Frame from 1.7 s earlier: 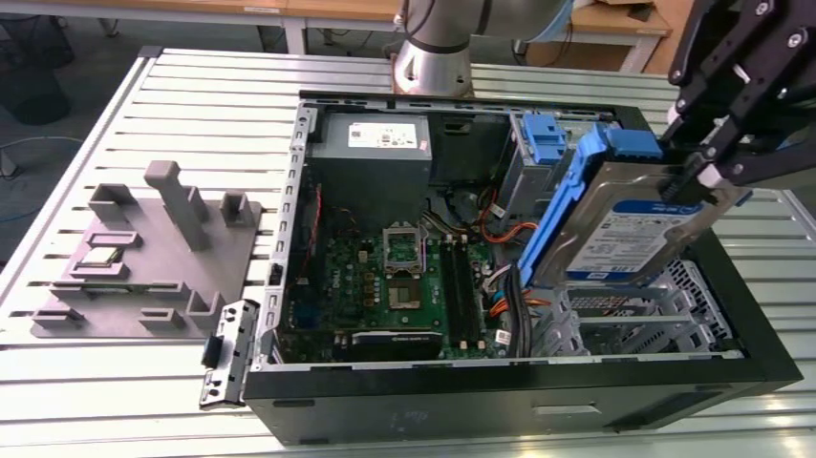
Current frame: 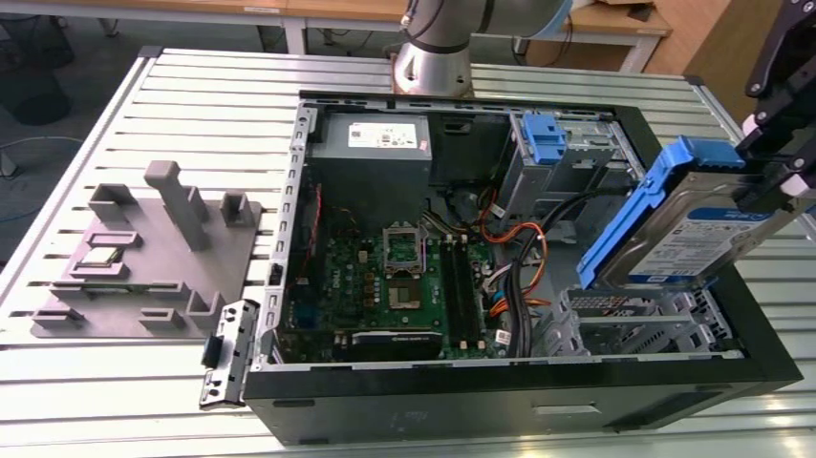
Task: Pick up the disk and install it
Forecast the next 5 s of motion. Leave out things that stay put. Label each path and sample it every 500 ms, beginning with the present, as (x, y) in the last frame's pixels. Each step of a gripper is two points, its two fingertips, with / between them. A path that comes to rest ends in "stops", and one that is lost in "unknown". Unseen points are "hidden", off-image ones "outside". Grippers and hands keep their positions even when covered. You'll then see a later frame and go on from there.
hard disk in blue caddy: (690, 218) (690, 219) (689, 222) (687, 225) (684, 230) (681, 234) (680, 236) (678, 238) stops
black two-finger gripper: (734, 186)/(746, 207) (734, 188)/(746, 209) (733, 190)/(745, 212) (731, 195)/(743, 216) (727, 201)/(739, 223) (723, 206)/(735, 227) (721, 208)/(732, 230) (719, 210)/(731, 232) (718, 211)/(730, 232) stops

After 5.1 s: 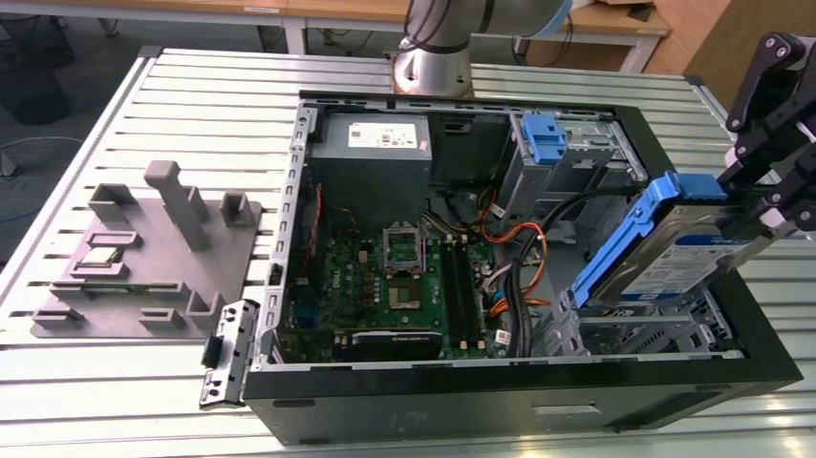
hard disk in blue caddy: (675, 242) (673, 243) (671, 244) (669, 246) (667, 249) (660, 255) (655, 260) (649, 265) (643, 271) (636, 277) (630, 283)
black two-finger gripper: (714, 215)/(726, 237) (712, 217)/(724, 238) (710, 218)/(722, 240) (707, 221)/(719, 242) (704, 224)/(715, 246) (696, 232)/(708, 254) (690, 239)/(701, 261) (683, 246)/(694, 267) (676, 252)/(687, 274) (668, 259)/(680, 281) (662, 265)/(674, 287)

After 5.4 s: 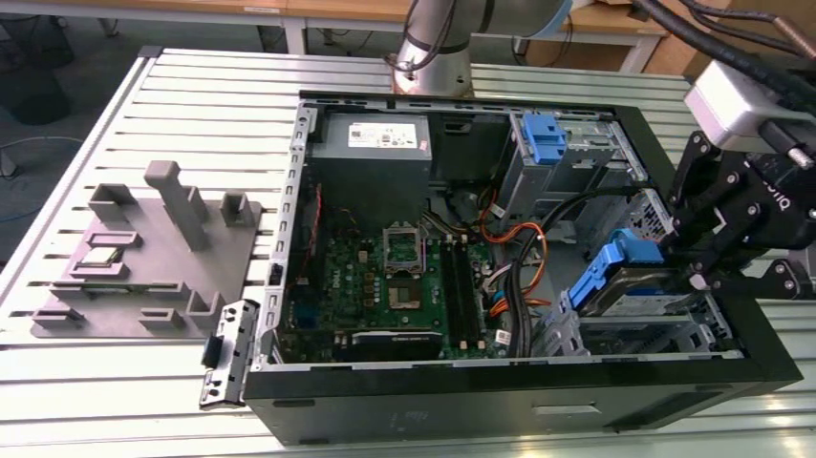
hard disk in blue caddy: (626, 288) (623, 289) (614, 304) (603, 323) stops
black two-finger gripper: (658, 270)/(669, 291) (655, 272)/(667, 294) (645, 265)/(667, 296) (634, 253)/(668, 298) (633, 254)/(667, 299) (633, 255)/(667, 299) (635, 256)/(666, 301) (636, 257)/(663, 303) (636, 258)/(660, 304) (634, 258)/(657, 303) (632, 257)/(653, 302)

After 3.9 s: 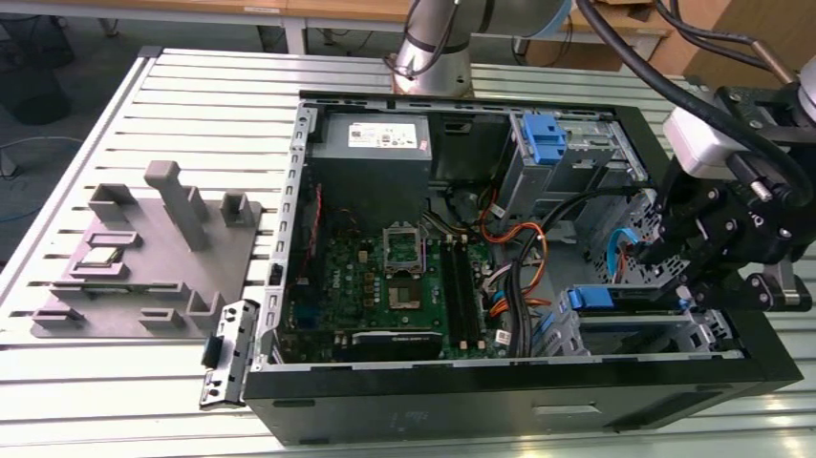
black two-finger gripper: (636, 258)/(660, 304) (634, 258)/(657, 303) (633, 257)/(654, 302) (631, 257)/(651, 301) (629, 256)/(648, 301) (629, 256)/(646, 300) (629, 255)/(647, 299) (632, 254)/(652, 294) (633, 251)/(657, 288) (634, 248)/(661, 282) (636, 242)/(658, 277)

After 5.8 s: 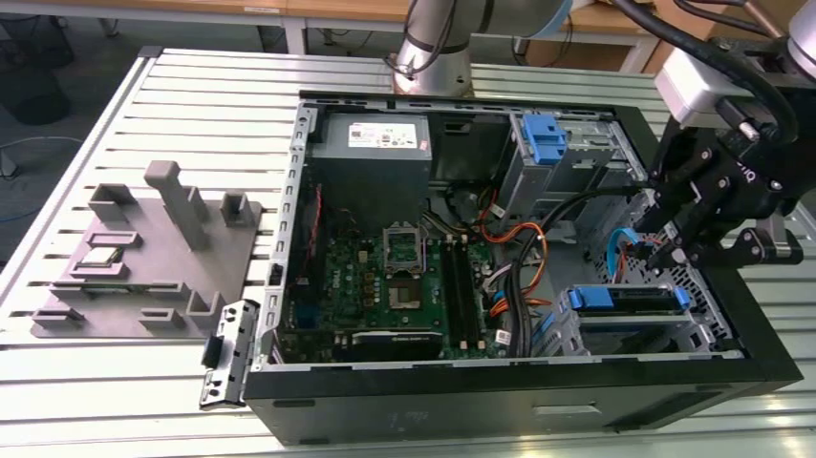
black two-finger gripper: (634, 230)/(650, 267) (635, 230)/(650, 267) (636, 232)/(650, 268) (635, 235)/(649, 270) (635, 237)/(649, 271) (635, 237)/(649, 271) (635, 237)/(649, 271) (636, 243)/(646, 268) (636, 249)/(643, 265) stops

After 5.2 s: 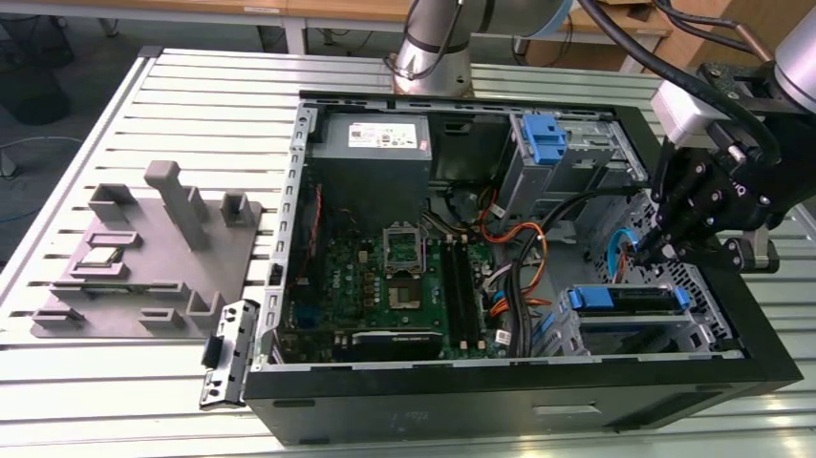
black two-finger gripper: (636, 253)/(641, 263) (637, 257)/(641, 267) (638, 261)/(641, 271) (639, 266)/(642, 276) (637, 271)/(640, 281) (636, 274)/(638, 284) stops

